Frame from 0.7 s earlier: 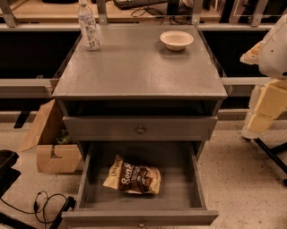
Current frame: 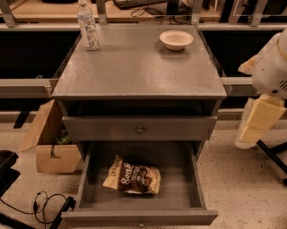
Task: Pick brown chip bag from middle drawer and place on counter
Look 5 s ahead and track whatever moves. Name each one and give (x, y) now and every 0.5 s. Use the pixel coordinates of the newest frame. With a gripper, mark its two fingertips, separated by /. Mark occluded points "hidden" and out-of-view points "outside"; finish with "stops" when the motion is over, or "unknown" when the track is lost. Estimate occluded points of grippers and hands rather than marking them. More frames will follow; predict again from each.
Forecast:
brown chip bag: (133, 177) (133, 177) (133, 177) (133, 177) (133, 177) (133, 177) (133, 177) (133, 177) (132, 179) (131, 181) (128, 182)
robot gripper: (239, 69)/(240, 146) (228, 84)/(228, 155) (216, 98)/(215, 165) (200, 115)/(196, 178) (174, 135)/(166, 193) (156, 144)/(146, 194) (146, 150)/(133, 193) (139, 155)/(125, 191) (133, 165)/(125, 183) (130, 171)/(127, 177) (129, 172)/(127, 178)

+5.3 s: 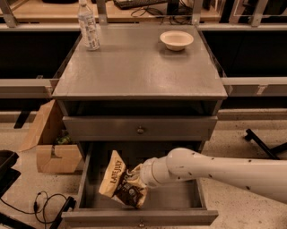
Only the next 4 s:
brown chip bag: (125, 182) (129, 160) (133, 138) (127, 90) (117, 45) (112, 32) (108, 36) (106, 49) (103, 62)
robot gripper: (129, 174)/(127, 180) (135, 150)/(132, 158) (141, 127)/(138, 136) (134, 73)/(131, 82) (120, 20)/(118, 30) (110, 8)/(110, 16) (105, 4)/(106, 14) (103, 5)/(104, 18) (101, 5)/(103, 22)

